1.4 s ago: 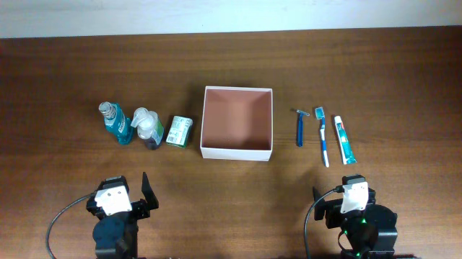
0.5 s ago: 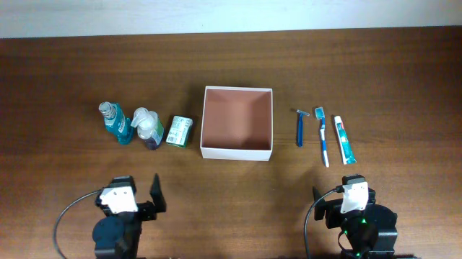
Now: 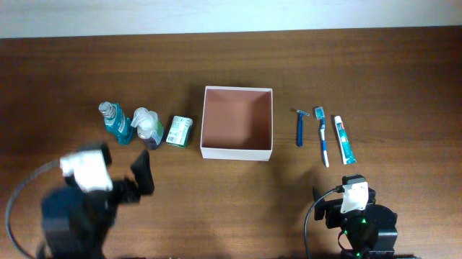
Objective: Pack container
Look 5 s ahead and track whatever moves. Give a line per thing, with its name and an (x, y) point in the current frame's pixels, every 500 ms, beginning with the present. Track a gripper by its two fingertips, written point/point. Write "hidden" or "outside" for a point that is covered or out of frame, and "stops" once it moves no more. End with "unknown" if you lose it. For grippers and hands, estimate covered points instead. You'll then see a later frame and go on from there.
teal mouthwash bottle: (117, 124) (117, 124) (117, 124) (114, 122) (100, 113) (130, 111) (189, 113) (248, 115) (261, 114) stops
robot's left gripper: (102, 154)/(145, 149) (78, 109)/(118, 98) (87, 111)/(120, 105) (101, 122)/(122, 120) (100, 119)/(111, 118) (111, 91)/(128, 91) (230, 100)/(242, 105) (250, 109)/(262, 113) (223, 115)/(257, 123) (173, 80)/(214, 87) (115, 106)/(153, 108)

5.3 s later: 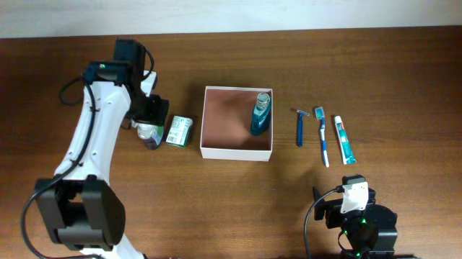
clear soap pump bottle: (148, 128) (150, 129) (151, 132) (185, 112) (221, 102) (237, 110) (241, 112) stops
small green and white carton: (179, 132) (179, 132) (179, 132) (179, 132) (179, 132) hidden hidden (179, 132) (179, 132) (176, 135) (191, 104)
robot's left gripper: (128, 117)/(162, 121) (140, 125)/(158, 128) (146, 129)/(158, 131) (146, 106)/(161, 108) (216, 94)/(230, 98) (229, 107)/(249, 114) (186, 103)/(221, 110) (150, 107)/(184, 110) (165, 134)/(190, 138) (168, 141)/(185, 144) (175, 98)/(195, 101)

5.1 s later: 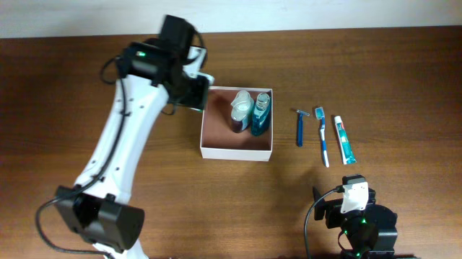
small green and white carton: (196, 96) (214, 106) (221, 124) stops
robot's left gripper: (187, 97)/(207, 100) (206, 110)/(224, 111) (190, 115)/(224, 115) (122, 109)/(166, 105) (95, 114)/(146, 109) stops
robot's right gripper: (315, 186)/(350, 179) (315, 186)/(350, 179) (315, 186)/(350, 179) (315, 186)/(350, 180) (298, 187)/(328, 175) (323, 157)/(358, 149) (301, 117)/(333, 122) (289, 128)/(308, 129) (301, 131)/(302, 131) (305, 118)/(305, 118) (237, 143)/(237, 142)

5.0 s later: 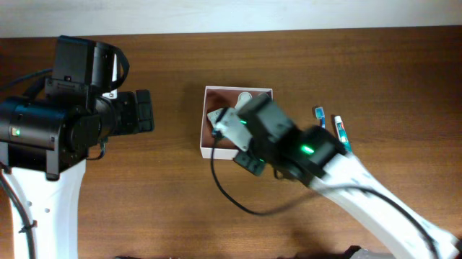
blue and white toothbrush: (323, 136) (323, 136) (323, 136) (323, 136) (323, 136) (301, 124) (280, 112) (227, 134) (233, 133) stops
robot's right gripper: (237, 143)/(237, 142) (232, 140)/(236, 131) (269, 137)/(282, 130) (317, 122)/(337, 124) (311, 134)/(325, 135) (318, 138)/(318, 138) (276, 117)/(276, 117) (232, 135)/(232, 135) (235, 140)/(240, 127) (295, 121)/(318, 114) (341, 121)/(365, 125)

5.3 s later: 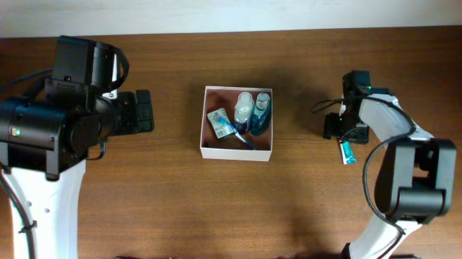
teal toothpaste tube: (344, 140) (340, 144) (333, 137) hidden (227, 145) stops
robot's right gripper: (328, 133)/(351, 136) (336, 141)/(340, 142) (317, 124)/(317, 124) (242, 142)/(242, 142) (231, 143)/(236, 125) (253, 143)/(287, 109) (300, 191)/(337, 147) (335, 149)/(386, 131) (323, 182)/(362, 172) (314, 186)/(349, 177) (314, 186)/(349, 177)

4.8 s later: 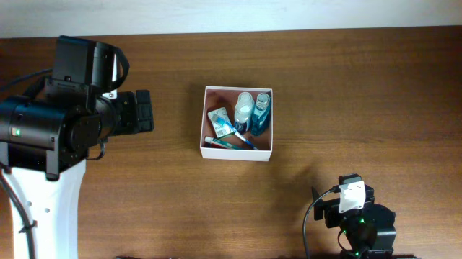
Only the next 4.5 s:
robot's left gripper: (93, 114)/(144, 109) (93, 114)/(144, 109) (83, 87)/(135, 78) (99, 160)/(141, 152) (125, 188)/(160, 183) (130, 186)/(164, 184) stops

